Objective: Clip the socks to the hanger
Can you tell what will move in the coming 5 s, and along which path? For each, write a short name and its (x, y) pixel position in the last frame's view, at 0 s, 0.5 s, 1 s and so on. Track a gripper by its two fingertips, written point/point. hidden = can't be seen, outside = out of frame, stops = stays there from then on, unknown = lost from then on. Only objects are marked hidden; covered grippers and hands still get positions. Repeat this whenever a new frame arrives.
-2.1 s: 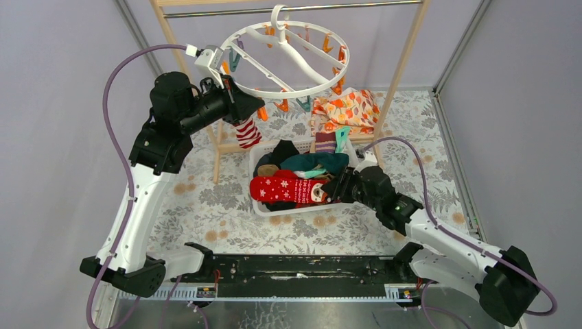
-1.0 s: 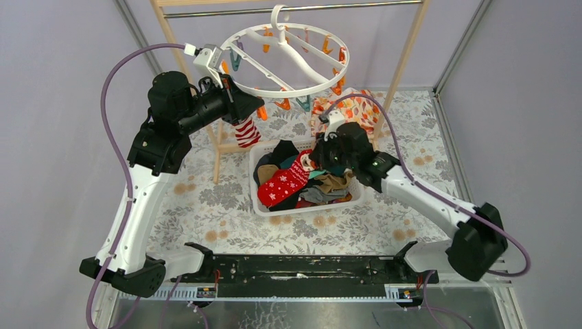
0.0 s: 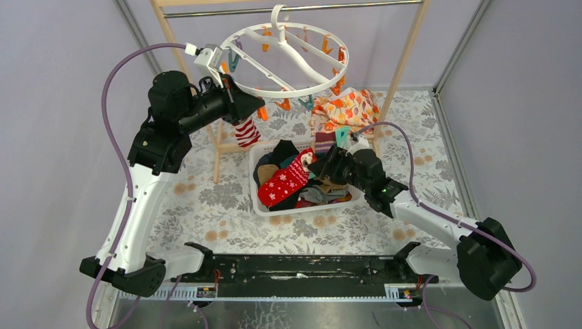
red snowflake sock with bear face: (286, 180) (286, 179) (287, 181) (285, 180) (283, 180) (283, 180) (284, 178) (285, 172) (282, 169) (278, 167) (276, 162)
robot's right gripper: (309, 166)/(324, 170) (309, 157)/(320, 162) (310, 162)/(319, 169) (308, 162)/(312, 168) (305, 162)/(307, 166) (304, 159)/(305, 161) (306, 154)/(307, 156) (302, 149)/(302, 149) (290, 145)/(290, 145) (280, 135)/(280, 135) (277, 134)/(277, 134)

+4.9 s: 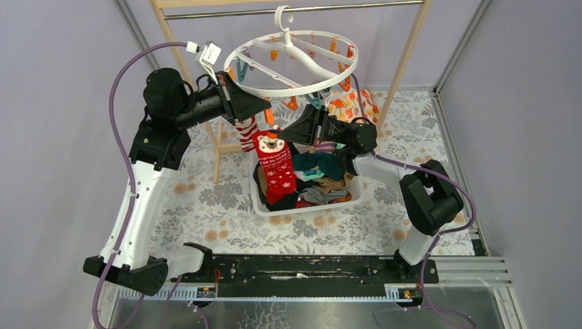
red snowflake sock with bear face: (276, 163) (276, 161) (276, 159) (275, 156) (274, 152) (276, 150) (281, 151) (284, 152) (277, 153) (265, 150) (264, 149)
red and white striped sock: (247, 131) (247, 131) (247, 131) (247, 131) (247, 131) (248, 129) (250, 126) (251, 120) (249, 120) (249, 119) (245, 118)
robot's left gripper: (270, 102)/(270, 102) (269, 102)/(270, 102) (268, 103)/(269, 103) (268, 102)/(268, 102) (268, 103)/(269, 103) (268, 102)/(268, 103) (262, 101)/(271, 104) (256, 125)/(267, 130) (267, 137)/(271, 138) (265, 135)/(265, 135) (264, 134)/(264, 134)
robot's right gripper: (277, 134)/(277, 134) (276, 130)/(276, 130) (278, 128)/(278, 128) (278, 127)/(278, 127) (278, 121)/(278, 121) (279, 117)/(279, 117) (279, 116)/(279, 116) (280, 116)/(279, 116) (276, 119)/(274, 118) (290, 125)/(288, 118) (288, 115)/(285, 110)

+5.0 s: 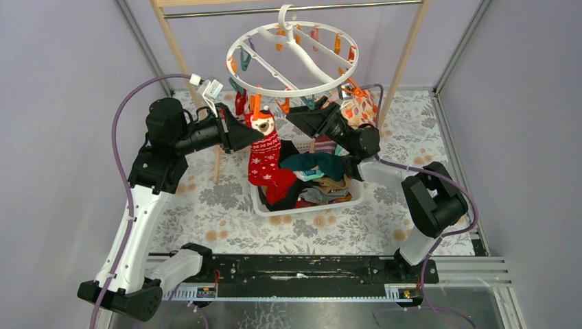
red snowflake sock with bear face: (264, 149) (264, 149) (261, 148) (261, 148) (261, 147) (261, 147) (261, 147) (257, 143) (247, 130) (253, 137) (250, 128)
robot's left gripper: (264, 134)/(264, 134) (264, 133)/(264, 133) (262, 132)/(262, 132) (260, 127)/(260, 127) (260, 126)/(260, 126) (260, 127)/(260, 127) (260, 127)/(260, 127) (254, 124)/(257, 126) (236, 117)/(251, 123) (245, 109)/(259, 113) (253, 101)/(265, 103)
robot's right gripper: (287, 114)/(285, 109) (288, 105)/(286, 101) (289, 107)/(284, 101) (300, 123)/(298, 119) (300, 128)/(299, 122) (290, 113)/(288, 106) (287, 106)/(286, 102) (285, 106)/(285, 105) (276, 109)/(277, 107) (264, 112)/(266, 111) (260, 114)/(264, 112)

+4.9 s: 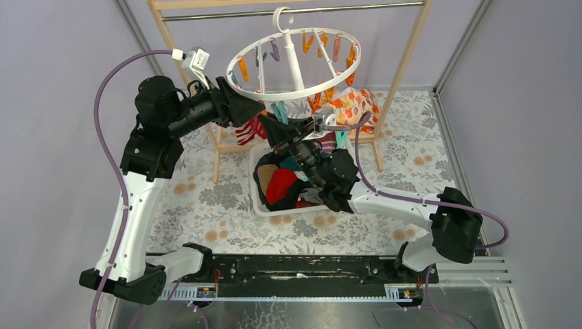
red snowflake sock with bear face: (252, 125) (237, 145) (252, 117) (233, 135) (238, 135) (244, 128) (252, 123) (247, 127) stops
red sock with white Santa trim: (281, 185) (281, 185) (281, 185) (281, 185) (281, 185) (281, 185) (282, 184) (286, 179) (290, 175) (300, 169) (310, 164)
red and white striped sock: (246, 125) (242, 118) (248, 121) (237, 112) (239, 112) (237, 118) (245, 118) stops
robot's right gripper: (260, 115)/(263, 113) (256, 114)/(259, 112) (252, 115)/(261, 111) (285, 157)/(310, 148) (331, 175)/(352, 176) (304, 181)/(320, 179) (279, 175)/(291, 169) (283, 174)/(285, 173) (287, 161)/(287, 161) (308, 146)/(308, 146) (313, 129)/(313, 129)

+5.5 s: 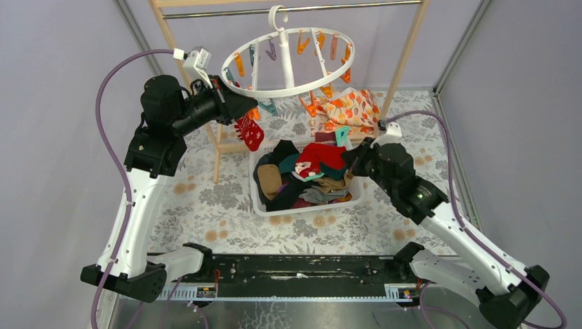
red sock with white Santa trim: (320, 160) (328, 170) (334, 180) (337, 189) (334, 183) (332, 181) (329, 179) (310, 171) (292, 168) (279, 165) (270, 161)
robot's right gripper: (344, 154)/(344, 154) (366, 183)/(370, 184) (354, 189)/(374, 190) (314, 193)/(329, 177) (310, 194)/(314, 177) (317, 182)/(317, 174) (317, 174)/(317, 174) (312, 149)/(312, 149) (291, 166)/(291, 166) (273, 138)/(273, 138) (259, 136)/(259, 136)

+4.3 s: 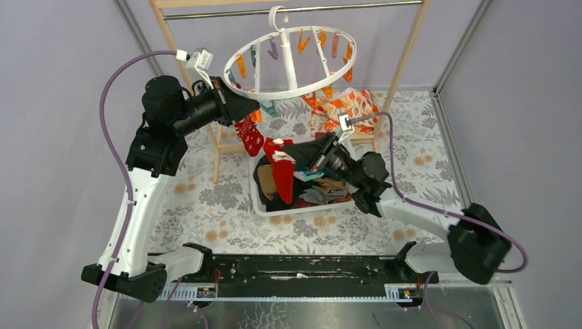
white round clip hanger: (290, 63) (291, 63) (292, 63) (293, 64) (293, 64) (294, 65) (293, 64) (287, 60) (288, 58) (292, 58) (306, 62)
red snowflake sock with bear face: (249, 130) (249, 130) (249, 130) (249, 130) (249, 130) (249, 131) (250, 129) (247, 117) (242, 114) (243, 111) (258, 114)
red sock with white Santa trim: (282, 166) (274, 163) (265, 159) (258, 155) (261, 151) (264, 148) (267, 147) (264, 145) (262, 145) stops
red and white striped sock: (243, 118) (244, 118) (245, 119) (246, 119) (246, 120) (247, 120) (246, 118) (239, 109) (235, 108) (236, 104) (253, 100)
robot's left gripper: (258, 102)/(258, 102) (260, 104)/(260, 104) (261, 105)/(261, 105) (261, 105)/(261, 105) (262, 106)/(262, 106) (262, 106)/(262, 106) (261, 106)/(264, 106) (254, 107)/(268, 111) (251, 124)/(265, 129) (260, 129)/(260, 129) (256, 127)/(256, 127)
robot's right gripper: (283, 146)/(283, 146) (262, 135)/(262, 135) (259, 134)/(259, 134) (260, 132)/(260, 132) (264, 124)/(264, 124) (266, 123)/(266, 123) (267, 120)/(267, 120) (267, 115)/(267, 115) (267, 115)/(267, 115) (273, 124)/(269, 123) (283, 130)/(282, 123)

